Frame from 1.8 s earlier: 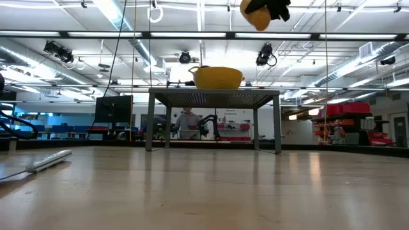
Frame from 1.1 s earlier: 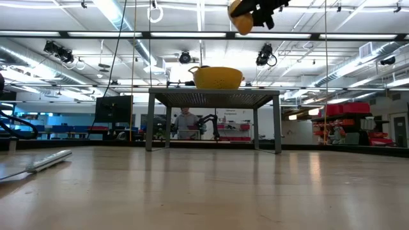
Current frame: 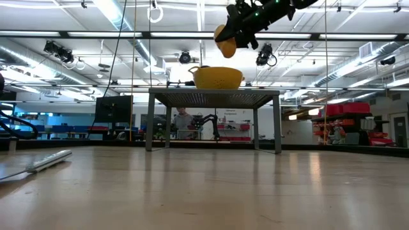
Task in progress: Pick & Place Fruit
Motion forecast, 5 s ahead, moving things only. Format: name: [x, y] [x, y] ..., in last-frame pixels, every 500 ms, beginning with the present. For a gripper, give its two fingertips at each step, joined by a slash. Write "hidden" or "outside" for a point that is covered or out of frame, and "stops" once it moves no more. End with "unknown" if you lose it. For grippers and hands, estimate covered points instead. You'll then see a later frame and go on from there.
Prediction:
golden bread loaf: [225, 42] [224, 49] [224, 56] [223, 64] stops
robot's right gripper: [215, 41]/[223, 48] [215, 58]/[223, 64] [214, 61]/[222, 66] [216, 63]/[223, 68] [217, 65]/[226, 71] [220, 55]/[228, 61] [226, 34]/[233, 41] [227, 30]/[233, 37] [227, 27]/[230, 31] [226, 10]/[228, 13] outside

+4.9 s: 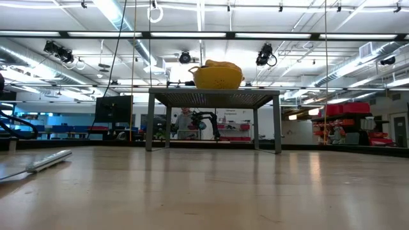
robot's left gripper: outside outside outside outside outside outside outside outside outside outside [128, 5]/outside

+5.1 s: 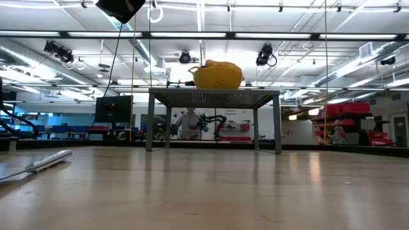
robot's left gripper: [126, 12]/outside [118, 34]/[67, 6] [98, 50]/[38, 36] [102, 91]/[45, 91] [101, 98]/[44, 100] [90, 112]/[27, 114] [91, 145]/[27, 149] [93, 144]/[31, 149] [90, 145]/[25, 149] [88, 148]/[23, 151] [80, 158]/[13, 162]

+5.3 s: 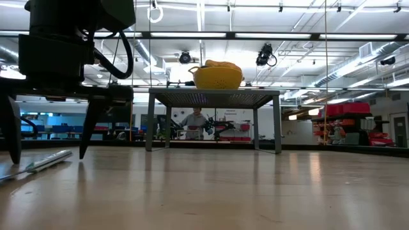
silver knife: [31, 165] [27, 167] [25, 168] [24, 168] [29, 151] [33, 132] [55, 89] [91, 53] [93, 39] [95, 25] [95, 15]
robot's left gripper: [79, 158]/[14, 162] [66, 159]/[28, 161] [57, 159]/[40, 160] [55, 159]/[42, 160] [66, 138]/[55, 138] [62, 132]/[51, 132] [62, 103]/[51, 102] [68, 86]/[58, 84] [84, 49]/[76, 47] [89, 37]/[81, 35] [86, 31]/[79, 28]

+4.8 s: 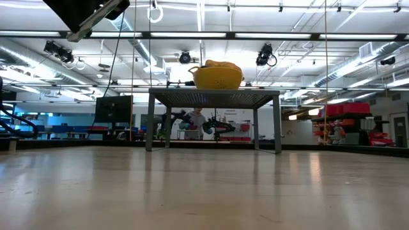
silver knife: [96, 16] [95, 14] [120, 17] [137, 21] [150, 28] [152, 40] [148, 49] [146, 50] [146, 50] [147, 49] [155, 54]
robot's left gripper: [87, 34]/[80, 31] [87, 30]/[79, 28] [105, 33]/[100, 31] [113, 35]/[109, 34] [122, 47]/[119, 46] [123, 53]/[121, 52] [122, 58]/[122, 57] [126, 58]/[128, 57] [130, 56]/[132, 55] [131, 56]/[134, 54] [146, 55]/[149, 53]

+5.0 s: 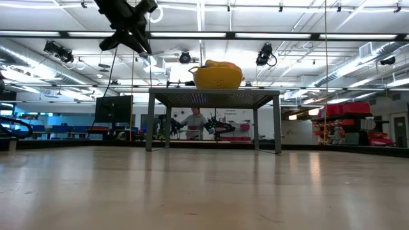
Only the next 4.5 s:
silver knife: [155, 54] [164, 63] [167, 76] [174, 80] [174, 84] [173, 87] hidden hidden hidden hidden
robot's left gripper: [146, 55]/[149, 53] [158, 66]/[161, 63] [161, 77]/[164, 74] [168, 77]/[171, 74] [176, 84]/[179, 82] [171, 88]/[174, 85] [170, 88]/[175, 84] [169, 89]/[175, 84] [167, 85]/[178, 76] [164, 65]/[173, 55]

